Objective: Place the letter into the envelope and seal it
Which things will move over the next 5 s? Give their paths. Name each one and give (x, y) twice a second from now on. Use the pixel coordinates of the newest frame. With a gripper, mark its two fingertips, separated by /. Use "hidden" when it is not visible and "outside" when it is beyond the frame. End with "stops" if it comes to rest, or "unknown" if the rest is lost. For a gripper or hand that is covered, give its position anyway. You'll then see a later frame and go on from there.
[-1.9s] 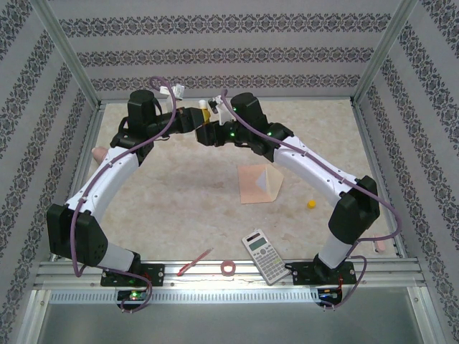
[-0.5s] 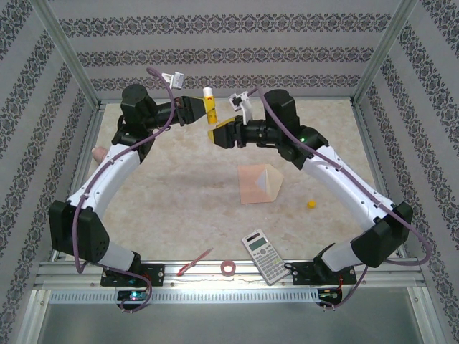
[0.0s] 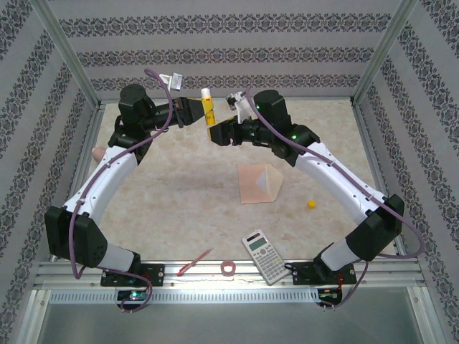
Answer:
yellow glue stick: (208, 107) (208, 108) (207, 108) (207, 106) (207, 102) (207, 103) (206, 106) (200, 117) (194, 121) (190, 117) (188, 116)
robot's left gripper: (210, 104)/(211, 104) (209, 104)/(211, 105) (209, 105)/(211, 106) (209, 104)/(211, 105) (209, 97)/(208, 99) (210, 101)/(208, 104) (212, 104)/(213, 106) (200, 118)/(203, 117) (189, 117)/(191, 115) (188, 115)/(188, 112) (187, 114)/(188, 112)
robot's right gripper: (208, 131)/(218, 127) (205, 131)/(215, 126) (205, 128)/(211, 125) (205, 127)/(208, 126) (208, 123)/(209, 121) (208, 127)/(207, 126) (222, 124)/(231, 114) (213, 132)/(231, 126) (215, 122)/(226, 129) (203, 117)/(210, 127) (196, 114)/(200, 122)

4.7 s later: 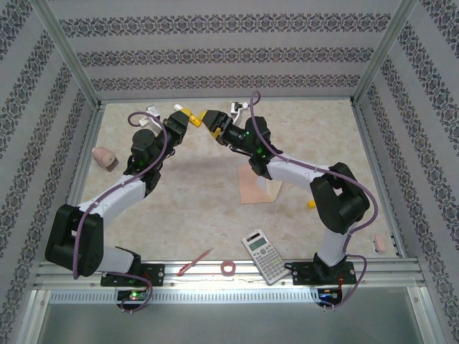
yellow glue stick: (188, 115) (188, 116) (188, 117) (188, 117) (188, 117) (191, 118) (214, 118) (252, 130) (273, 152) (270, 166) (265, 173)
robot's left gripper: (187, 114)/(188, 112) (188, 114)/(188, 112) (188, 115)/(189, 113) (188, 116)/(189, 113) (188, 115)/(188, 112) (188, 122)/(192, 111) (181, 119)/(191, 108) (179, 115)/(195, 111) (227, 142)/(228, 142) (241, 164)/(241, 164) (244, 167)/(244, 167)
robot's right gripper: (201, 115)/(206, 124) (193, 116)/(197, 124) (193, 117)/(194, 121) (192, 117)/(194, 122) (192, 118)/(193, 121) (194, 121)/(195, 124) (217, 118)/(219, 120) (259, 128)/(262, 130) (273, 152)/(277, 153) (270, 165)/(275, 166) (265, 173)/(269, 173)

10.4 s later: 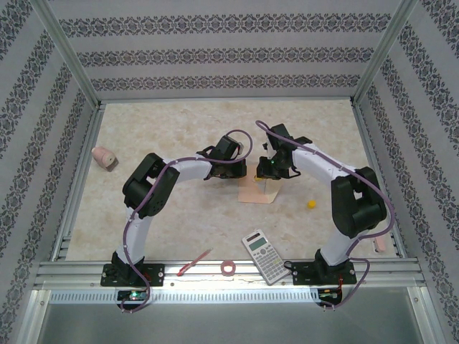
yellow glue stick: (260, 176) (260, 183) (260, 179) (264, 168) (269, 158) (261, 142) (250, 125) (243, 116) (241, 119) (232, 125) (225, 130)
robot's left gripper: (244, 173)/(244, 173) (244, 173)/(244, 173) (244, 173)/(244, 173) (243, 173)/(244, 173) (240, 173)/(244, 173) (222, 138)/(240, 134) (221, 131)/(232, 120) (220, 128)/(229, 116) (223, 126)/(230, 113) stops
robot's right gripper: (261, 176)/(265, 177) (261, 183)/(266, 184) (260, 179)/(265, 179) (263, 168)/(268, 169) (268, 159)/(273, 160) (273, 135)/(278, 136) (254, 119)/(257, 121) (245, 115)/(248, 117) (242, 123)/(244, 125) (231, 126)/(234, 128) (224, 129)/(227, 131)

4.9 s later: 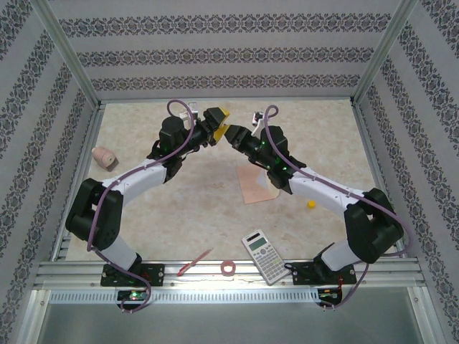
yellow glue stick: (225, 130) (224, 129) (222, 128) (218, 126) (216, 121) (215, 134) (218, 151) (230, 159) (235, 164) (237, 166) (239, 169)
robot's left gripper: (224, 126)/(227, 113) (225, 125)/(226, 116) (224, 122)/(225, 118) (227, 124)/(227, 120) (218, 119)/(220, 116) (218, 132)/(221, 132) (221, 149)/(225, 151) (233, 160)/(237, 160) (235, 163)/(239, 162) (238, 166)/(242, 165) (241, 166)/(245, 165)
robot's right gripper: (225, 129)/(227, 131) (224, 128)/(226, 130) (223, 127)/(226, 129) (226, 129)/(235, 135) (263, 127)/(273, 135) (285, 137)/(294, 145) (288, 145)/(297, 152) (289, 154)/(296, 159) (293, 163)/(293, 163) (293, 166)/(293, 166) (291, 169)/(292, 169)

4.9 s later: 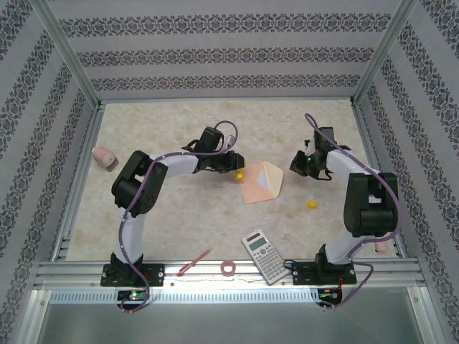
yellow glue stick: (239, 168) (240, 173) (241, 178) stops
robot's left gripper: (241, 167)/(244, 165) (242, 175)/(246, 173) (244, 179)/(247, 177) (243, 181)/(247, 179) (243, 183)/(247, 180) (245, 180)/(249, 178) stops
robot's right gripper: (292, 169)/(292, 169) (290, 169)/(290, 169) (288, 173)/(288, 173) (286, 173)/(286, 173) (282, 170)/(282, 170) (276, 169)/(277, 169) (266, 172)/(266, 172) (259, 176)/(259, 176) (257, 180)/(257, 180) stops

